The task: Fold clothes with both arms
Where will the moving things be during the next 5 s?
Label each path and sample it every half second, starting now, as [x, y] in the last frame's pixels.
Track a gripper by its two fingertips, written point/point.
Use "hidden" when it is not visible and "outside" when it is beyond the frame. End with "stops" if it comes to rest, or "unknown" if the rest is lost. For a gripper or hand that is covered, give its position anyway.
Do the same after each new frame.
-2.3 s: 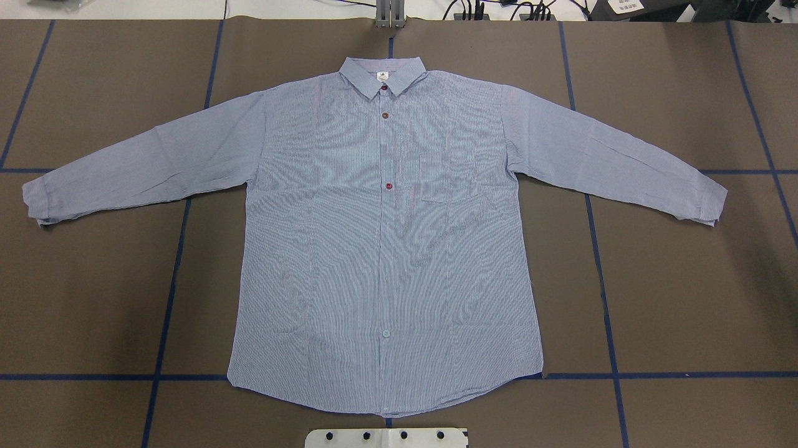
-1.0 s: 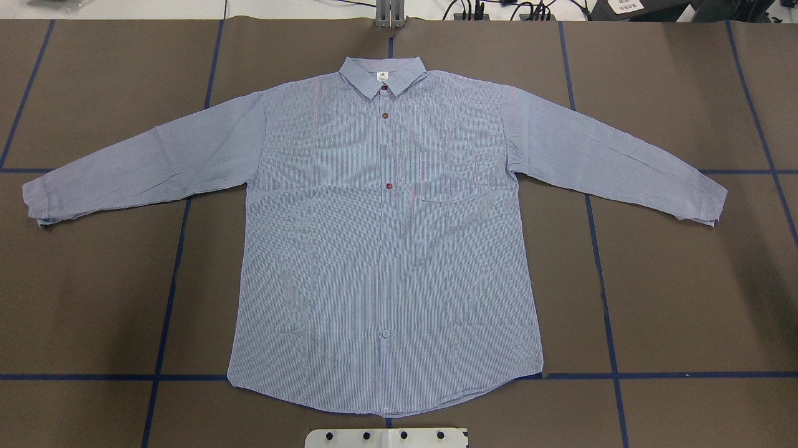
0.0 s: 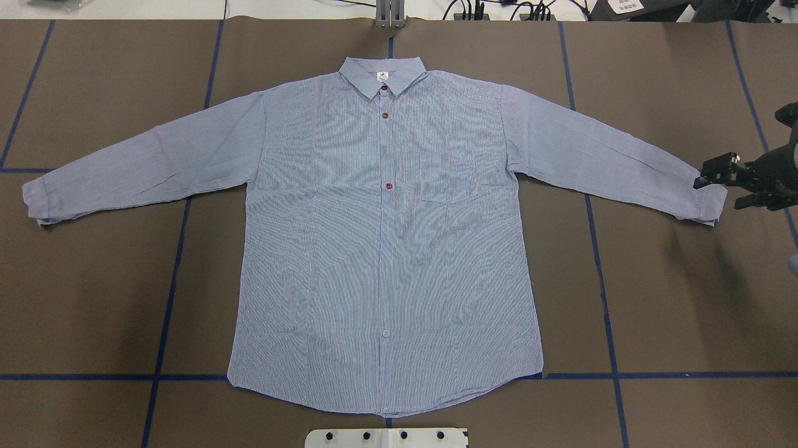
blue striped shirt: [380, 225] [380, 225] [380, 225] [380, 225] [377, 225] [366, 228] [356, 231] stops
robot's right gripper: [696, 185]/[735, 204] [694, 199]/[729, 218] [696, 209]/[727, 226] [704, 216]/[710, 219] [675, 193]/[676, 194] [549, 158]/[550, 158] [424, 134]/[425, 134] [359, 125]/[360, 125] [338, 134]/[338, 134] [320, 145]/[320, 145] [315, 151]/[316, 152]

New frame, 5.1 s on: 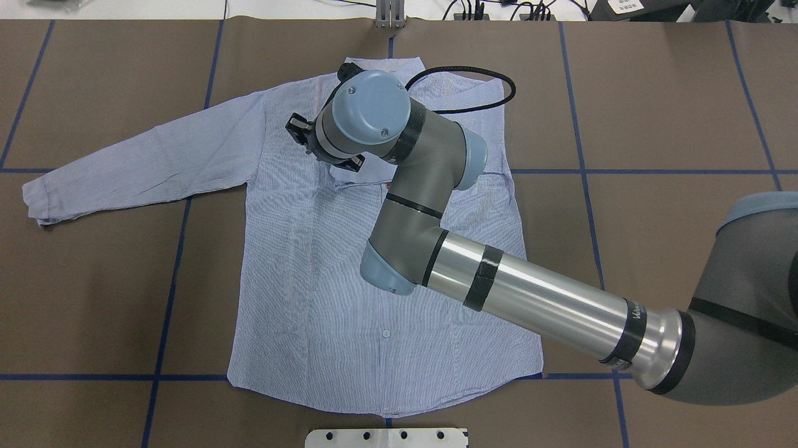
blue striped shirt: [352, 233] [352, 233] [352, 233] [352, 233] [352, 233] [352, 233] [352, 233] [352, 233] [353, 233] [362, 234] [375, 239]
robot's left gripper: outside outside/[7, 160] [4, 167]/[47, 164] [22, 198]/[61, 193] [13, 214]/[47, 209] [16, 215]/[46, 210] [20, 215]/[49, 211] [26, 215]/[50, 211] [43, 209]/[45, 209] [100, 155]/[100, 155] [278, 121]/[278, 121]
robot's right gripper: [312, 151]/[318, 154] [287, 139]/[326, 166] [350, 135]/[388, 168] [414, 123]/[450, 158] [422, 119]/[457, 155] [424, 119]/[459, 155] [423, 123]/[459, 158] [422, 126]/[458, 161] [424, 127]/[459, 162] [436, 115]/[471, 151] [533, 94]/[569, 128]

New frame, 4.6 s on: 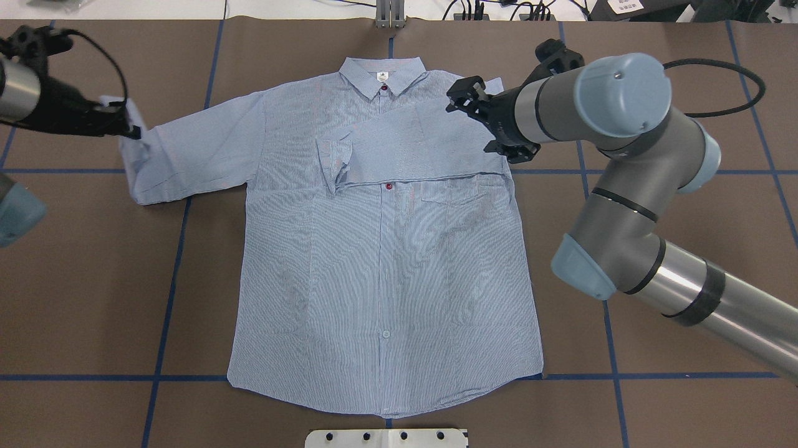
blue striped shirt: [365, 234] [378, 241] [384, 244] stops
robot's left gripper: [146, 134]/[147, 134] [327, 124]/[328, 123] [426, 148]/[426, 148] [444, 170]/[449, 168] [420, 182]/[456, 165] [358, 197]/[402, 179] [319, 190]/[362, 175] [312, 188]/[354, 173] stops
robot's right gripper: [454, 108]/[489, 145] [567, 90]/[604, 123] [621, 93]/[660, 121] [624, 96]/[663, 124] [590, 119]/[629, 148] [515, 222]/[551, 252] [504, 324]/[541, 352] [510, 352]/[545, 380] [520, 356]/[547, 377] [525, 358]/[545, 373] [537, 363]/[538, 364]

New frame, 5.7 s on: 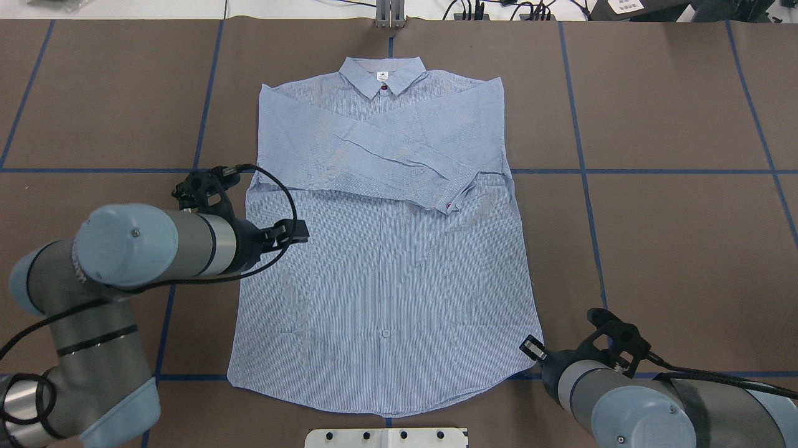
blue striped shirt: [385, 245] [385, 245] [385, 245] [385, 245] [385, 245] [385, 245] [386, 247] [386, 250] [384, 227] [381, 181] [383, 162]
robot's left gripper: [260, 256]/[303, 239] [226, 326]/[268, 308] [221, 355]/[261, 337] [217, 368]/[255, 351] [216, 375]/[248, 360] [227, 378]/[245, 370] [239, 377]/[239, 376] [236, 384]/[236, 384] [241, 306]/[241, 306] [225, 189]/[226, 189] [234, 131]/[235, 130]
robot's right gripper: [538, 355]/[539, 355] [540, 353]/[541, 354] [540, 353]/[541, 354] [540, 354]/[540, 354] [539, 354]/[540, 354] [540, 354]/[540, 354] [540, 353]/[540, 354] [544, 352]/[544, 352] [545, 304]/[546, 305] [534, 189]/[535, 190] [536, 129]/[536, 130]

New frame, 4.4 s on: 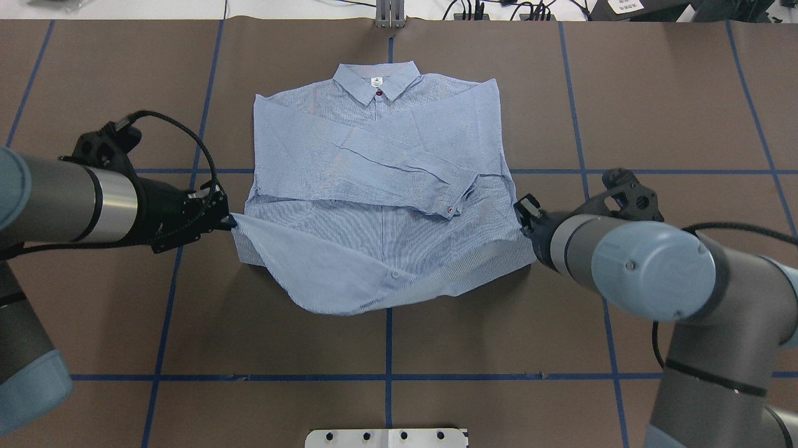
blue striped shirt: [380, 190] [383, 164] [384, 159] [381, 151] [375, 142] [375, 142] [375, 142] [375, 142] [378, 145] [385, 151] [391, 157]
robot's left gripper: [230, 217]/[231, 217] [229, 142]/[230, 142] [245, 116]/[245, 115] [252, 99]/[252, 99] [244, 87]/[248, 85] [223, 86]/[257, 72] [205, 82]/[242, 66] [201, 81]/[238, 65] stops
robot's right gripper: [529, 223]/[529, 224] [542, 139]/[543, 140] [517, 114]/[517, 115] [498, 97]/[498, 97] [499, 91]/[501, 94] [502, 67]/[517, 92] [504, 118]/[521, 145] [507, 181]/[526, 209] [503, 191]/[521, 217] [505, 200]/[511, 210] [513, 206]/[513, 206]

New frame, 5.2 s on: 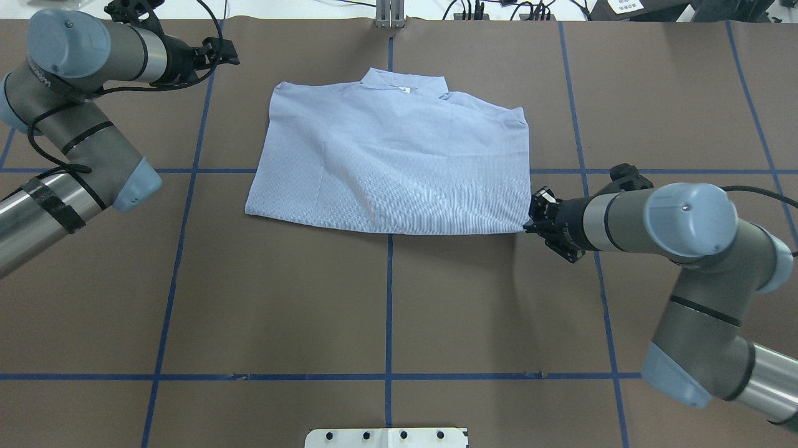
blue striped shirt: [394, 159] [453, 246] [481, 307] [481, 307] [481, 307] [481, 307] [481, 307] [479, 304] [437, 270] [399, 242] [399, 243]
robot's left gripper: [200, 76]/[237, 60] [213, 88]/[248, 69] [238, 143]/[272, 120] [265, 229]/[298, 204] [286, 267]/[316, 246] [299, 271]/[326, 253] [312, 270]/[326, 260] [314, 254]/[315, 253] [294, 170]/[294, 170] [285, 108]/[300, 102] [273, 104]/[304, 90]
robot's right gripper: [528, 229]/[528, 230] [556, 363]/[557, 363] [573, 435]/outside [544, 269]/[580, 315] [530, 192]/[561, 234] [531, 190]/[563, 231] [532, 192]/[563, 232] [533, 193]/[564, 233] [532, 191]/[563, 231] [520, 186]/[550, 225] [489, 214]/[518, 251]

